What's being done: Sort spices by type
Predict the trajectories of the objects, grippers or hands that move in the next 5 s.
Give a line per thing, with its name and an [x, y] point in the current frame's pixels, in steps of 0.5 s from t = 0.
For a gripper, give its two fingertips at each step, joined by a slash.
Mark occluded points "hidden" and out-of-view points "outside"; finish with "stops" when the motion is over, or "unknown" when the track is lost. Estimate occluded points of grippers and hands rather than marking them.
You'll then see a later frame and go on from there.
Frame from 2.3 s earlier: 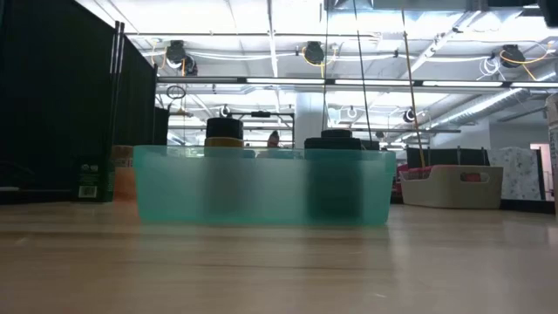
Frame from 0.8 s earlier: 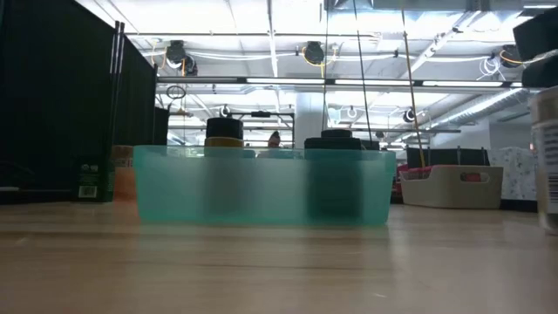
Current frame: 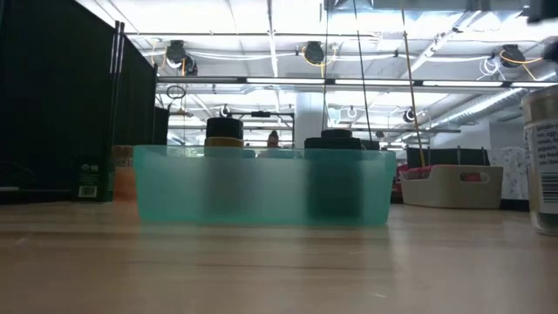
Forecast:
glass furikake seasoning jar: [556, 159] [556, 157] [556, 153] [556, 148] [556, 144] [556, 142] [556, 139] [553, 133] [548, 132] [514, 131] [449, 130]
robot's left gripper: outside outside outside outside outside [430, 7]/outside [427, 29]/outside [427, 32]/outside [423, 39]/outside [408, 23]/outside [375, 54]/[396, 13]
robot's right gripper: outside outside outside outside [543, 140]/[543, 140] outside outside [487, 172]/[487, 172] outside outside [482, 165]/[482, 165]

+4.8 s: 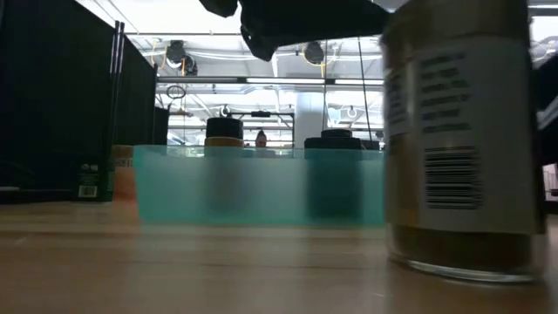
glass furikake seasoning jar: [462, 130] [430, 131] [412, 135] [399, 136] [388, 140] [390, 140] [395, 140] [397, 143] [394, 140] stops
robot's left gripper: [388, 29]/outside [371, 60]/[392, 23] [353, 61]/[377, 20] [371, 86]/[403, 45] [361, 109]/[390, 77] [371, 123]/[407, 98] [374, 157]/[414, 136] [366, 150]/[406, 132] [355, 159]/[394, 141] [361, 152]/[400, 131] [360, 153]/[398, 134]
robot's right gripper: [515, 162]/[515, 162] [468, 168]/[468, 168] [463, 167]/[463, 167] [453, 168]/[453, 168] [432, 162]/[432, 162] [427, 162]/[427, 162] [423, 162]/[423, 162] [435, 158]/[435, 158] [425, 128]/[425, 128] [421, 90]/[421, 90] [420, 91]/[420, 91]

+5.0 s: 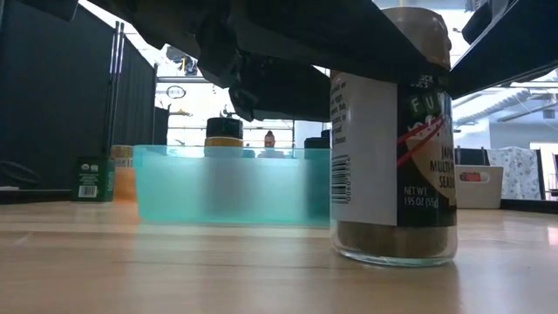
glass furikake seasoning jar: [392, 137] [357, 140] [357, 141] [357, 141] [351, 118] [343, 89] [317, 54] [220, 17] [155, 50] [149, 57] [165, 68]
robot's left gripper: [360, 153]/[398, 134] [344, 184]/[379, 178] [342, 180]/[387, 173] [344, 189]/[386, 178] [351, 133]/[395, 89] [359, 121]/[397, 89] [349, 13]/outside [231, 7]/outside [158, 41]/[179, 39] [140, 43]/[162, 45] [167, 54]/[185, 54]
robot's right gripper: [420, 91]/[420, 91] [411, 85]/[411, 85] [419, 86]/[419, 86] [407, 113]/[407, 113] [405, 110]/[405, 110] [396, 109]/[396, 109] [429, 120]/[429, 120] [385, 118]/[385, 118] [333, 111]/[333, 111] [292, 83]/[292, 83] [308, 92]/[308, 92]

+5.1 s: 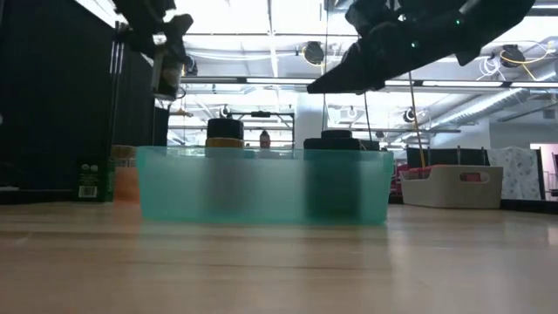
glass furikake seasoning jar: [168, 70] [148, 91] [124, 105] [120, 117] [117, 124] [117, 132] [127, 144] [128, 155] [128, 163] [127, 169] [127, 169]
robot's left gripper: [168, 61]/[187, 60] [150, 82]/[169, 79] [119, 95]/[141, 97] [116, 104]/[139, 108] [116, 112]/[139, 118] [117, 119]/[140, 126] [126, 130]/[149, 136] [127, 139]/[150, 145] [124, 148]/[148, 154] [122, 147]/[151, 154] [136, 128]/[165, 129]
robot's right gripper: [307, 88]/[307, 88] [304, 78]/[304, 78] [299, 67]/[299, 67] stops

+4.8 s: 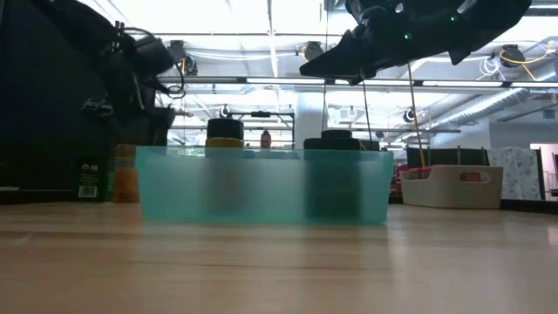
robot's left gripper: [126, 138]/[155, 142] [167, 121]/[192, 113] [176, 94]/[191, 68] [138, 106]/[149, 97] [95, 117]/[92, 126] [113, 125]/[96, 132] [102, 150]/[77, 158] [118, 135]/[101, 146] [108, 145]/[87, 155] [103, 158]/[85, 167] [98, 160]/[90, 164]
robot's right gripper: [300, 70]/[300, 70] [300, 70]/[300, 70] [300, 72]/[300, 72] [301, 73]/[301, 73] [317, 56]/[317, 56] [318, 59]/[318, 59] [323, 68]/[323, 68] stops

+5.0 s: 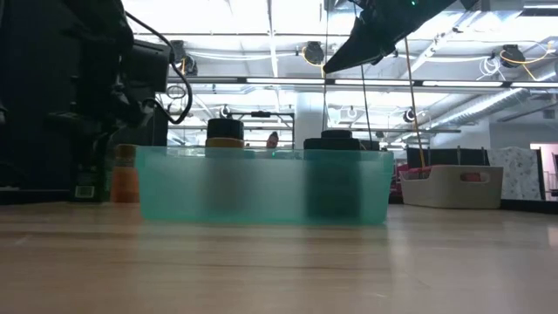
dark green spice tin: [89, 178] [128, 110] [169, 50] [219, 25] [269, 0] [241, 40] [212, 89] [206, 103] [203, 127] [208, 136] [218, 161]
robot's left gripper: [98, 160]/[90, 164] [112, 126]/[103, 128] [160, 36]/[156, 27] outside outside [247, 19]/[243, 13] [213, 81]/[211, 73] [208, 85]/[202, 80] [207, 107]/[198, 106] [213, 116]/[203, 115] [216, 116]/[205, 114]
robot's right gripper: [324, 69]/[324, 69] [324, 69]/[324, 69] [335, 84]/[335, 84] [340, 31]/[340, 31] outside outside/[334, 2] [366, 30]/[368, 38] [371, 42]/[373, 48] stops

